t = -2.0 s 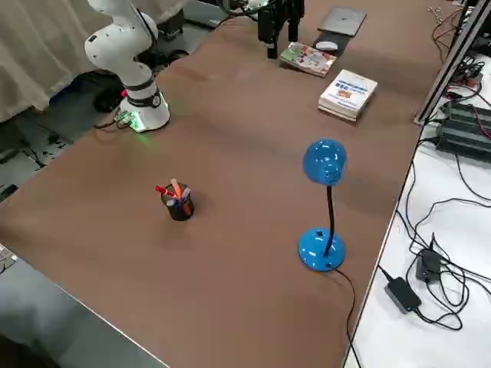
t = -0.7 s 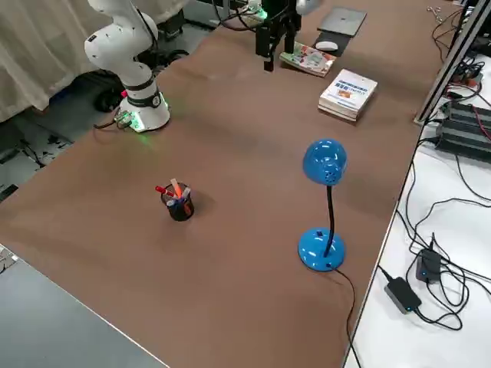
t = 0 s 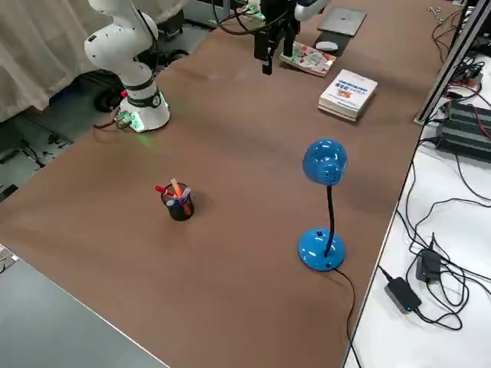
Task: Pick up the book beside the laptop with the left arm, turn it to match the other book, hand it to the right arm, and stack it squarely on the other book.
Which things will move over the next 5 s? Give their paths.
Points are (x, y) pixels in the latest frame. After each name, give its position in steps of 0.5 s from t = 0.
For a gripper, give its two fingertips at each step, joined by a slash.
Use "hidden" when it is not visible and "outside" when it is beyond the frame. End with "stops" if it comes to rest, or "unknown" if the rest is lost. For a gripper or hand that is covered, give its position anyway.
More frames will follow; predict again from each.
colorful green and red book: (308, 59) (308, 59) (308, 59) (308, 59) (308, 59) (309, 59) (313, 58) (318, 57) (323, 55) (332, 47) (342, 38)
robot's left gripper: (320, 12)/(322, 12) (312, 24)/(311, 27) (304, 35)/(302, 38) (302, 40)/(299, 42) (301, 43)/(298, 46) (302, 46)/(299, 49) (301, 49)/(299, 51) (304, 49)/(304, 50) (313, 40)/(313, 41) (323, 30)/(324, 31) (341, 14)/(342, 16)
robot's right gripper: (268, 74)/(287, 57) (270, 73)/(289, 56) (274, 81)/(292, 63) (278, 88)/(294, 71) (280, 87)/(296, 69) stops

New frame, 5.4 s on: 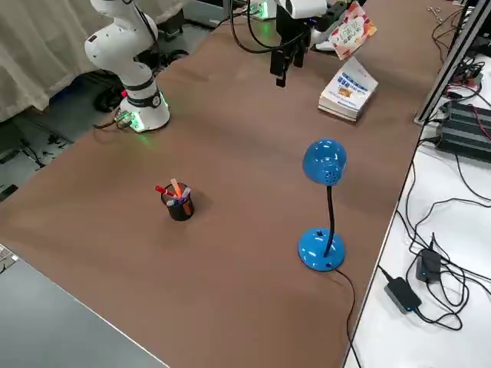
colorful green and red book: (349, 30) (352, 30) (355, 30) (357, 36) (358, 51) (357, 60) (356, 70) (354, 76) (352, 79) stops
robot's left gripper: (348, 7)/(350, 9) outside outside (362, 14)/(364, 17) (364, 30)/(366, 33) (359, 48)/(362, 50) (362, 54)/(365, 56) (364, 56)/(367, 58) (363, 60)/(366, 61) (363, 61)/(367, 62) (358, 57)/(372, 63)

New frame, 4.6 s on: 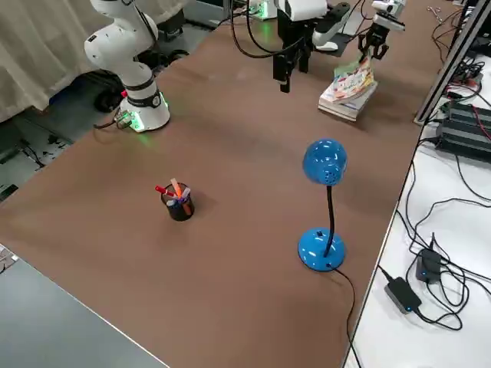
robot's left gripper: (363, 60)/(367, 62) (357, 56)/(374, 63) (359, 49)/(376, 56) (371, 9)/(386, 13) outside outside outside outside stops
robot's right gripper: (286, 91)/(303, 73) (285, 92)/(303, 74) (286, 95)/(303, 76) (303, 89)/(315, 77) (328, 78)/(329, 77) (339, 66)/(339, 66) (339, 69)/(339, 69) (335, 69)/(336, 69) (333, 74)/(334, 74) (337, 74)/(338, 74) (343, 74)/(344, 74)

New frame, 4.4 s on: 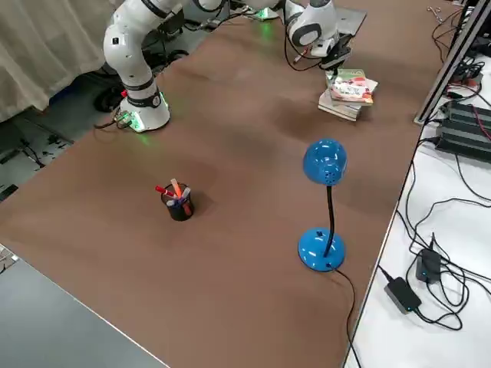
robot's right gripper: (336, 74)/(337, 74) (342, 74)/(343, 74) (345, 76)/(346, 76) (347, 76)/(348, 76) (352, 79)/(353, 78) (355, 78)/(356, 78) (365, 66)/(365, 65) (368, 87)/(368, 87) (362, 96)/(362, 96) (359, 104)/(359, 104) (358, 104)/(358, 104)

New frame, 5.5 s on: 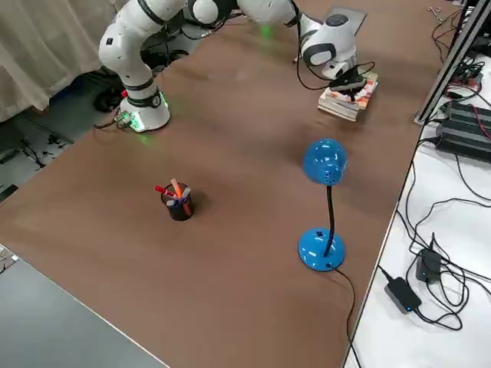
robot's right gripper: (354, 100)/(354, 100) (351, 101)/(351, 101) (350, 102)/(350, 102) (349, 103)/(349, 103) (348, 103)/(349, 103) (342, 101)/(355, 100) (344, 77)/(367, 73) (356, 69)/(368, 67) (369, 67)/(370, 67) (368, 78)/(369, 78) (364, 74)/(364, 74)

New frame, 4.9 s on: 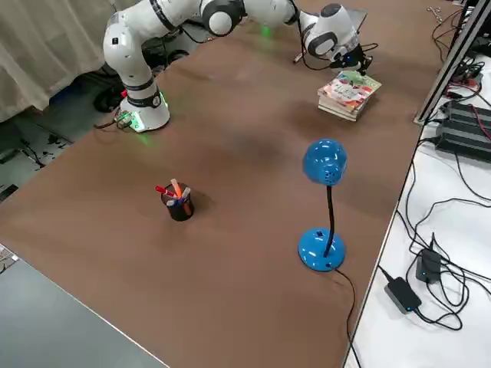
robot's right gripper: (365, 74)/(365, 74) (361, 75)/(361, 75) (359, 75)/(359, 75) (359, 75)/(359, 75) (358, 75)/(358, 75) (357, 74)/(357, 74) (356, 74)/(356, 74) (358, 69)/(358, 69) (373, 61)/(373, 61) (373, 85)/(374, 85) (360, 104)/(361, 104)

